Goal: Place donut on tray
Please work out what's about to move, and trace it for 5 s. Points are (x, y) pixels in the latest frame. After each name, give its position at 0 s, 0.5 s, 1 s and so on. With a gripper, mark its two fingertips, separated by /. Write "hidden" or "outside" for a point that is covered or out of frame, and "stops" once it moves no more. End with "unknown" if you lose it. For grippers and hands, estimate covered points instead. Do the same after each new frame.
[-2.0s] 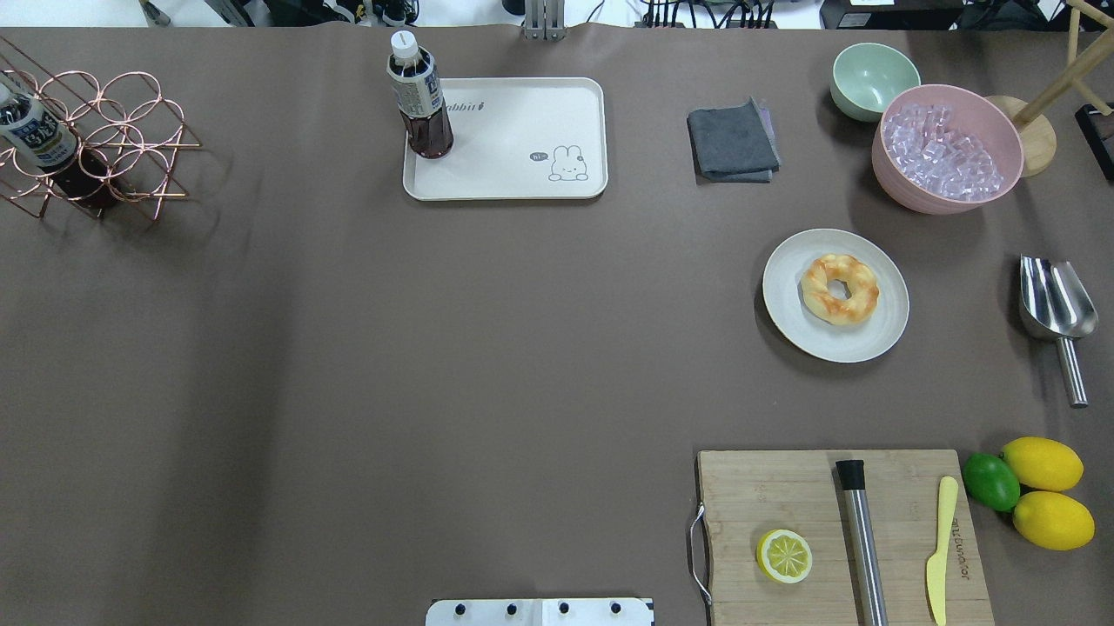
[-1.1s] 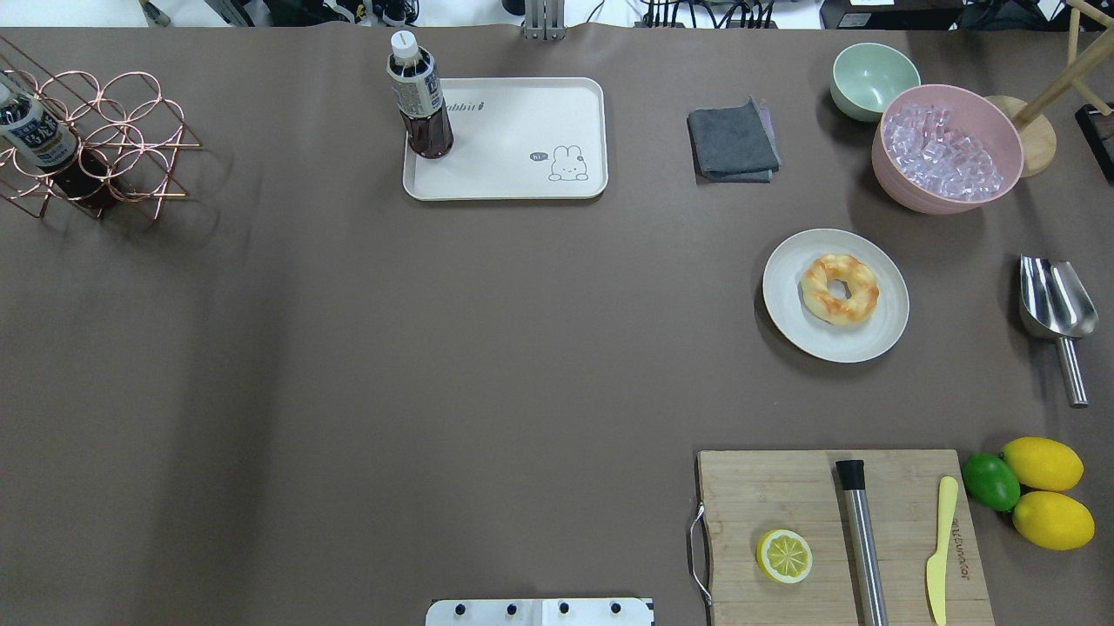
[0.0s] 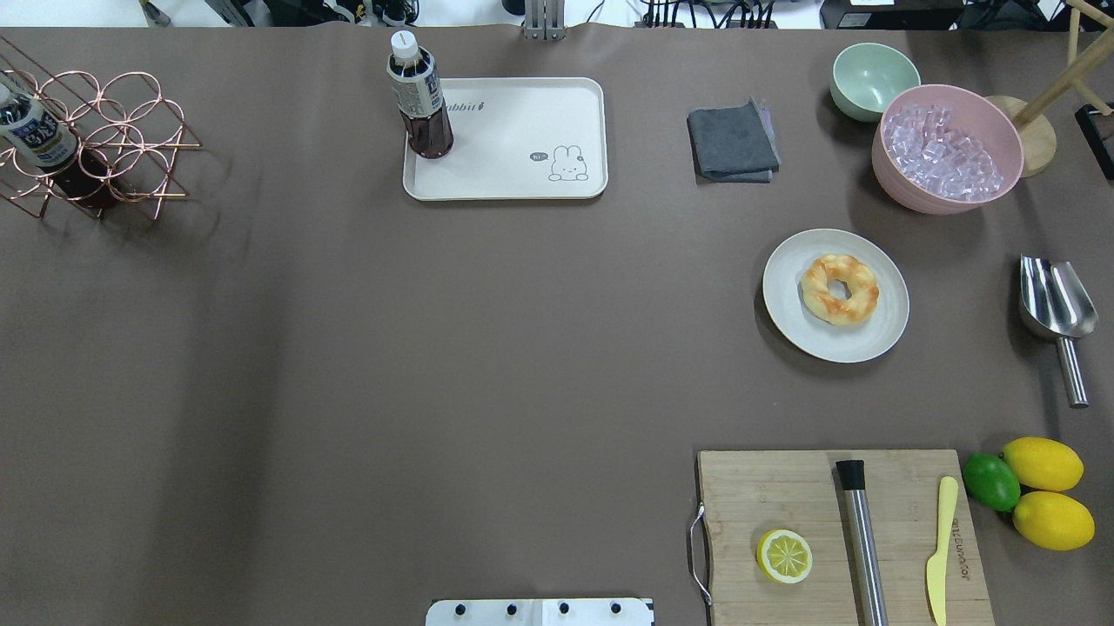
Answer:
white round plate: (835, 296) (835, 296) (835, 296) (835, 296) (835, 296) (825, 298) (815, 300) (804, 296) (743, 257) (607, 172) (538, 137)
golden donut: (839, 289) (839, 289) (839, 289) (839, 289) (839, 289) (827, 290) (815, 292) (805, 288) (747, 252) (614, 167) (546, 135)
black robot gripper: outside outside (978, 225)/(968, 249) (910, 265)/(907, 287) (891, 294)/(891, 309) (881, 292)/(881, 306) (872, 289)/(872, 302) (862, 284)/(862, 296) (805, 245)/(805, 257) (657, 161)/(659, 172) (572, 130)/(575, 141)

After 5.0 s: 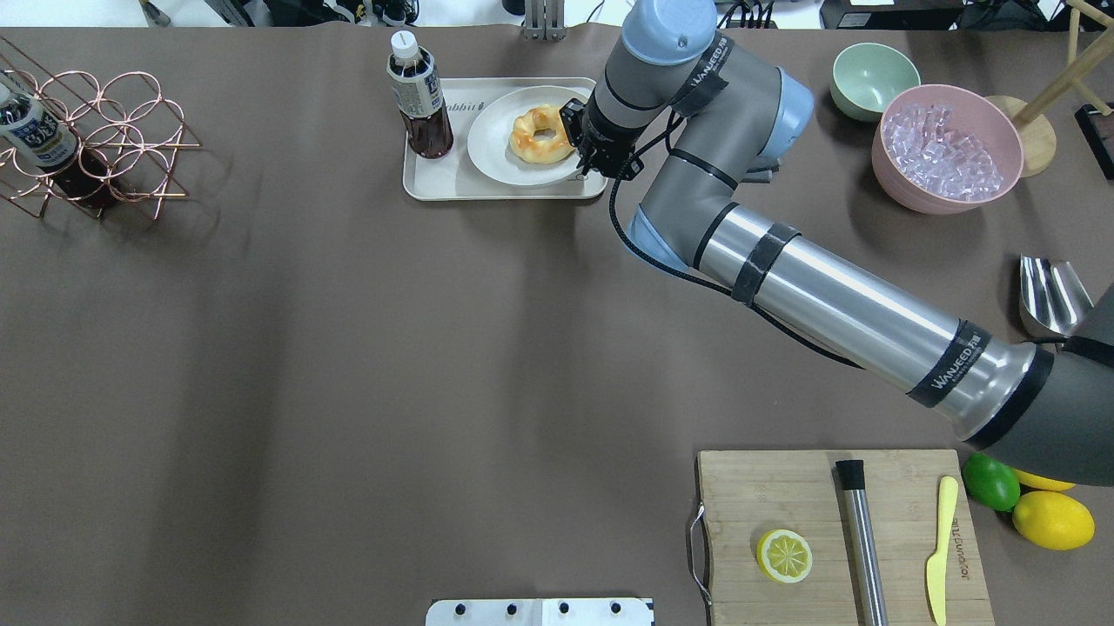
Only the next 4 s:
black robot gripper: (567, 129)/(571, 139) (561, 117)/(564, 128) (550, 111)/(559, 130) (550, 107)/(563, 134) (723, 140)/(722, 167) (993, 232)/(984, 254) (1111, 299)/(1105, 309) outside outside

